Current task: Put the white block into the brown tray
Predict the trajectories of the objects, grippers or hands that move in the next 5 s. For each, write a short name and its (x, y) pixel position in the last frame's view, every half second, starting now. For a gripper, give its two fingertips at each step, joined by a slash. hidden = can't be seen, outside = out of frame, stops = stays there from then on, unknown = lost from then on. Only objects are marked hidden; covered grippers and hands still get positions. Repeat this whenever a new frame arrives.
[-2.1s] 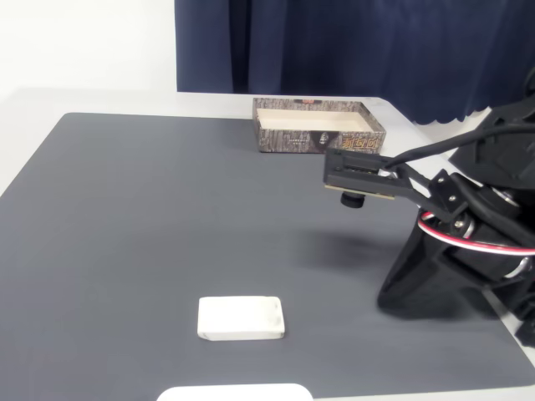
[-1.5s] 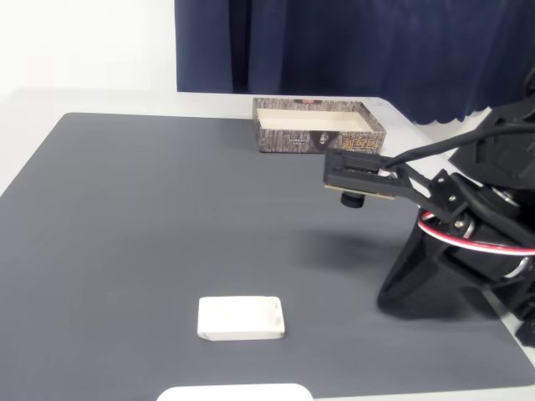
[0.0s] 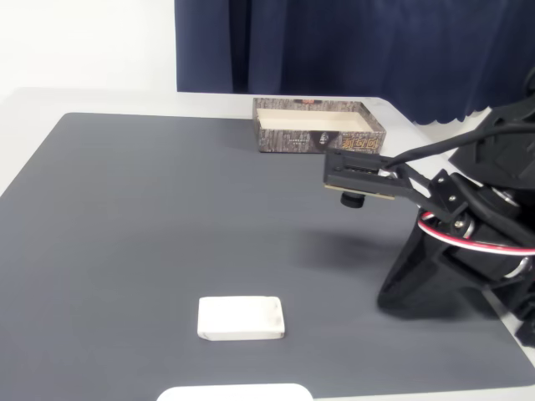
black robot gripper: (380, 300)/(383, 306) (380, 300)/(383, 306) (380, 300)/(383, 306) (380, 300)/(383, 306) (381, 301)/(384, 307) (357, 295)/(360, 301) (337, 286)/(341, 293) (329, 281)/(333, 287) (306, 281)/(310, 288) (284, 281)/(288, 288) (268, 282)/(272, 290)

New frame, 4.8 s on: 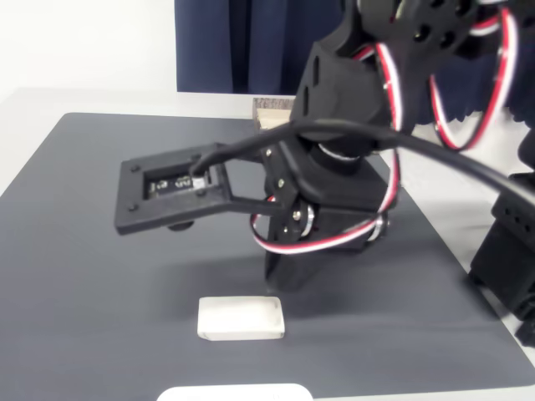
black robot gripper: (270, 281)/(274, 288) (264, 284)/(269, 292) (260, 285)/(265, 298) (260, 280)/(267, 313) (260, 275)/(269, 328) (260, 274)/(274, 339) (260, 278)/(275, 345) (245, 292)/(257, 353) (242, 296)/(253, 354) (239, 299)/(249, 352) (239, 301)/(247, 343)

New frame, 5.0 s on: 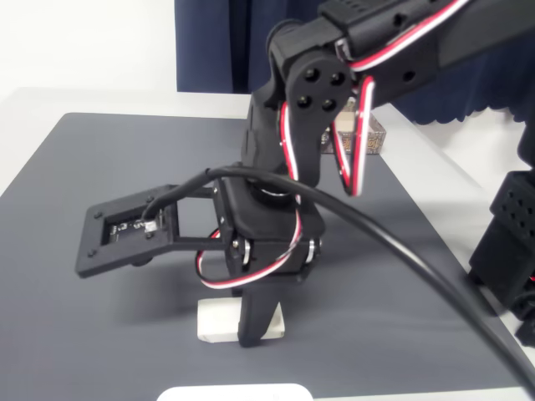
white block: (241, 319) (241, 319) (264, 207) (299, 127) (322, 82) (326, 89) (327, 99) (327, 110) (322, 118) (314, 125) (312, 124)
black robot gripper: (239, 301)/(247, 343) (239, 301)/(247, 343) (264, 190)/(267, 221) (298, 117)/(300, 138) (320, 75)/(322, 90) (324, 83)/(325, 97) (326, 93)/(328, 107) (328, 104)/(330, 117) (322, 112)/(325, 125) (313, 117)/(316, 131) (311, 114)/(314, 129)

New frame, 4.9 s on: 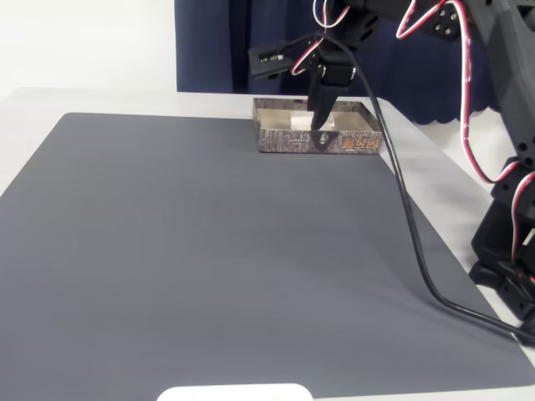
black robot gripper: (312, 115)/(314, 129) (308, 109)/(312, 128) (300, 89)/(303, 94) (301, 137)/(304, 143) (310, 192)/(314, 199) (348, 259)/(352, 265) (353, 272)/(357, 278) (362, 281)/(367, 288) (371, 285)/(376, 292) stops

